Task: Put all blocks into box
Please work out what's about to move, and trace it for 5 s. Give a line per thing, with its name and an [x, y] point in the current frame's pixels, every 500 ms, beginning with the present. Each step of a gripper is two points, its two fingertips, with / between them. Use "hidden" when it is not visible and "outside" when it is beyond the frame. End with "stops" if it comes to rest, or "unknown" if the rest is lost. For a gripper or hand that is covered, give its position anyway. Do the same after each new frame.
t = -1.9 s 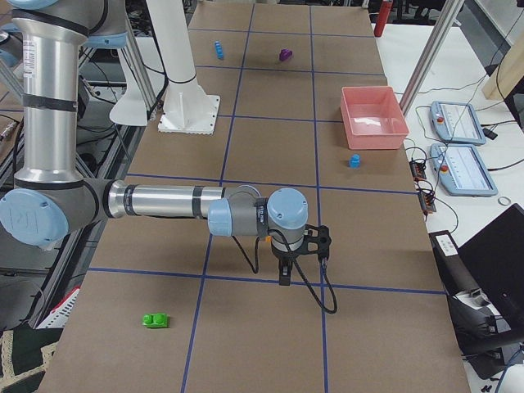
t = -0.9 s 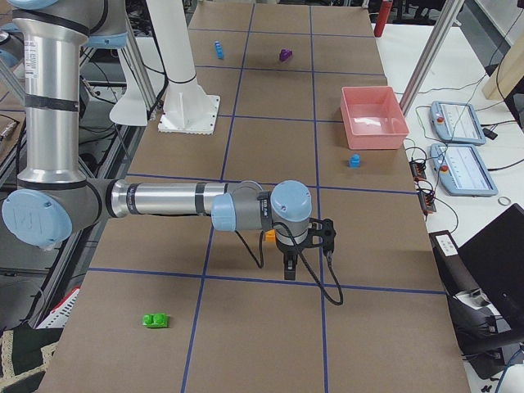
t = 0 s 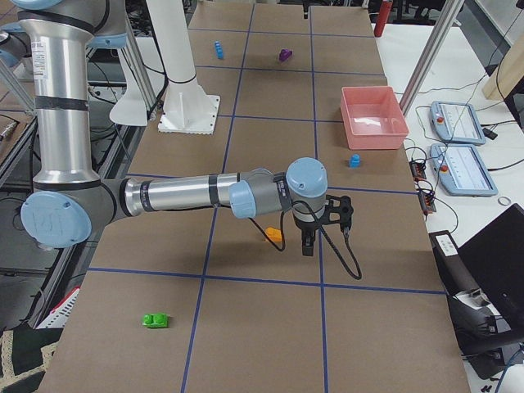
purple block: [285, 55] [285, 55] [285, 55] [285, 55] [284, 51] [284, 48] [284, 45] [293, 43] [300, 41] [304, 40] [323, 53]
robot's left gripper: [305, 15]/[305, 21] [298, 26]/[305, 32] [288, 40]/[298, 46] [283, 46]/[292, 52] [283, 53]/[291, 58] [283, 56]/[287, 58] [282, 46]/[285, 49] [292, 43]/[297, 46] [297, 43]/[302, 45] [301, 41]/[305, 44] [323, 50]/[329, 52]
robot's right gripper: [311, 222]/[309, 250] [310, 220]/[309, 249] [310, 208]/[309, 235] [313, 188]/[311, 214] [312, 188]/[310, 214] [311, 187]/[309, 213] [304, 192]/[304, 216] [290, 199]/[292, 220] [282, 214]/[284, 235] [275, 223]/[277, 241] [273, 227]/[274, 239]

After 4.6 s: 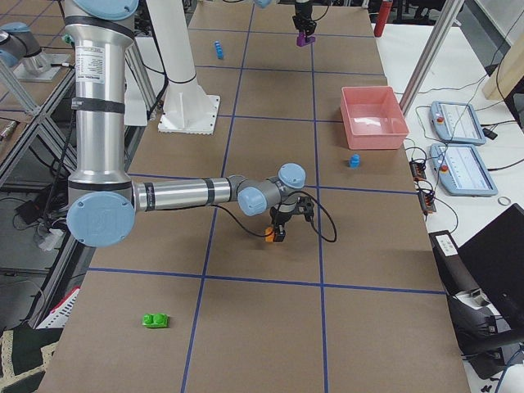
purple block: [305, 39] [327, 56] [348, 73] [363, 89] [360, 102] [358, 114] [357, 120] [357, 120] [357, 120] [357, 120] hidden
orange block: [274, 235] [279, 225] [284, 216] [296, 197] [323, 158] [351, 119] [366, 101] [374, 98] [369, 110] [363, 123] hidden
robot's left gripper: [303, 41]/[307, 44] [330, 53]/[335, 55] [354, 77]/[361, 79] [361, 91]/[368, 91] [358, 98]/[368, 99] [353, 84]/[369, 87] [336, 53]/[347, 58] [308, 25]/[314, 34] [294, 15]/[297, 24] [292, 13]/[295, 23] [290, 12]/[293, 21]
robot's right gripper: [274, 224]/[276, 241] [272, 227]/[274, 238] [278, 218]/[279, 226] [292, 198]/[293, 206] [315, 169]/[317, 178] [349, 117]/[351, 126] [370, 87]/[371, 94] [372, 95]/[373, 102] [371, 102]/[373, 111] [377, 108]/[382, 125] [367, 146]/[374, 163]

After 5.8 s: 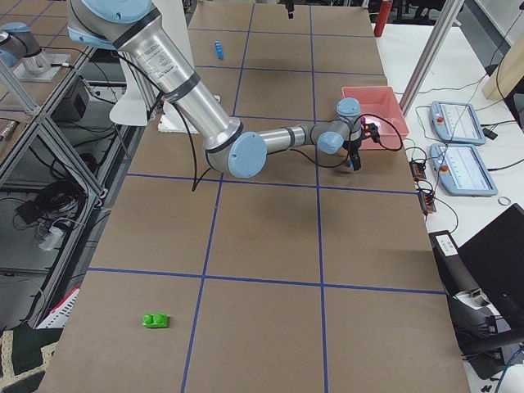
small blue block: [355, 161] [356, 158] [358, 151] [368, 120] [373, 103] hidden hidden hidden hidden hidden hidden
robot's left gripper: [288, 11]/[291, 20] [288, 11]/[291, 21] [289, 14]/[292, 24] [286, 14]/[287, 24] [268, 21]/[263, 31] [249, 28]/[240, 38] [238, 28]/[228, 37] [231, 30]/[220, 38] [225, 33]/[212, 39] [221, 45]/[208, 49] [221, 49]/[208, 53]
robot's right gripper: [351, 155]/[356, 170] [353, 157]/[357, 167] [358, 151]/[360, 157] [370, 113]/[371, 120] [382, 99]/[382, 105] [376, 105]/[376, 111] [369, 114]/[369, 119] [378, 107]/[378, 117] [391, 90]/[394, 105] [395, 82]/[399, 97] [393, 83]/[398, 98]

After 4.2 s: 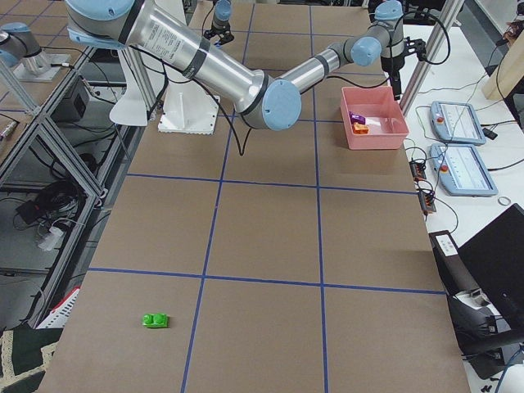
long blue block: [219, 50] hidden hidden hidden hidden hidden hidden [213, 43] [216, 47] [236, 46] [267, 41]
robot's left gripper: [222, 36]/[209, 41] [221, 48]/[208, 53] [221, 48]/[208, 53] [221, 49]/[209, 53] [220, 49]/[209, 53] [219, 50]/[210, 53] [217, 47]/[213, 49] [216, 44]/[212, 46] [213, 45]/[209, 47] [232, 45]/[230, 47] [267, 43]/[265, 45]
robot's right gripper: [394, 86]/[397, 100] [394, 83]/[399, 99] [393, 83]/[399, 99] [393, 85]/[398, 100] [391, 81]/[397, 96] [378, 77]/[386, 91] [370, 80]/[380, 94] [369, 83]/[379, 98] [359, 104]/[371, 120] [333, 139]/[345, 158] [295, 183]/[304, 205]

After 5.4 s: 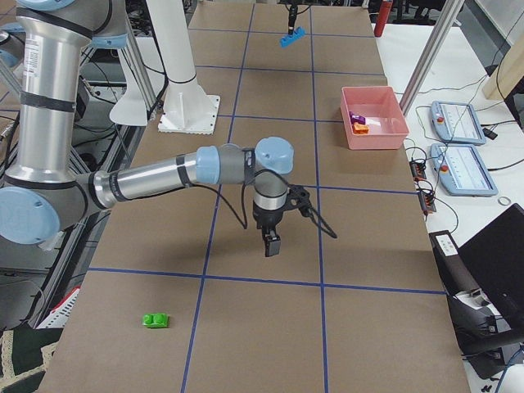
long blue block: [292, 37] [329, 43] [362, 51] [372, 73] [378, 85] [378, 91] [376, 102] [374, 109] [371, 110] [367, 111] [367, 111]
green block: [156, 321] [156, 321] [156, 321] [156, 321] [156, 321] [156, 321] hidden hidden hidden [165, 322] [198, 295]
robot's left gripper: [290, 35]/[289, 37] [323, 28]/[324, 30] [361, 49]/[362, 50] [373, 77]/[375, 79] [373, 83]/[374, 86] [374, 84]/[376, 86] [377, 82]/[379, 86] [374, 80]/[379, 87] [373, 80]/[378, 88] [372, 78]/[377, 85] [357, 67]/[361, 73]
robot's right gripper: [261, 228]/[270, 253] [216, 271]/[220, 299] [185, 292]/[187, 321] [179, 299]/[180, 329] [176, 299]/[176, 328] [169, 303]/[168, 333] [164, 305]/[162, 336] [160, 306]/[157, 336] [161, 303]/[158, 332] [174, 313]/[174, 324] [194, 302]/[194, 314]

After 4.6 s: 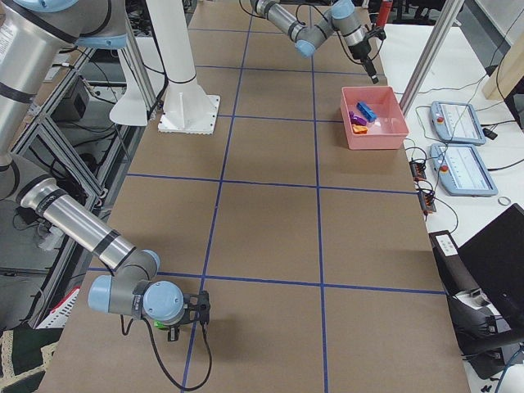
green block: [165, 322] [207, 288] [249, 255] [290, 219] [327, 178] [365, 136] [381, 123] [382, 129] [386, 133] [392, 134] [392, 134]
robot's left gripper: [370, 76]/[375, 83] [353, 64]/[357, 71] [328, 54]/[330, 61] [308, 40]/[307, 50] [296, 18]/[293, 28] [294, 13]/[292, 23] [296, 5]/[293, 13] [297, 2]/[294, 10] [298, 0]/[295, 9] outside/[296, 5] outside/[292, 5]
robot's right gripper: [178, 313]/[178, 324] [198, 295]/[198, 307] [240, 251]/[240, 262] [310, 208]/[312, 218] [349, 157]/[351, 165] [381, 126]/[383, 133] [389, 109]/[390, 115] [387, 105]/[387, 111] [388, 96]/[390, 110] [381, 128]/[388, 145] [350, 209]/[363, 232]

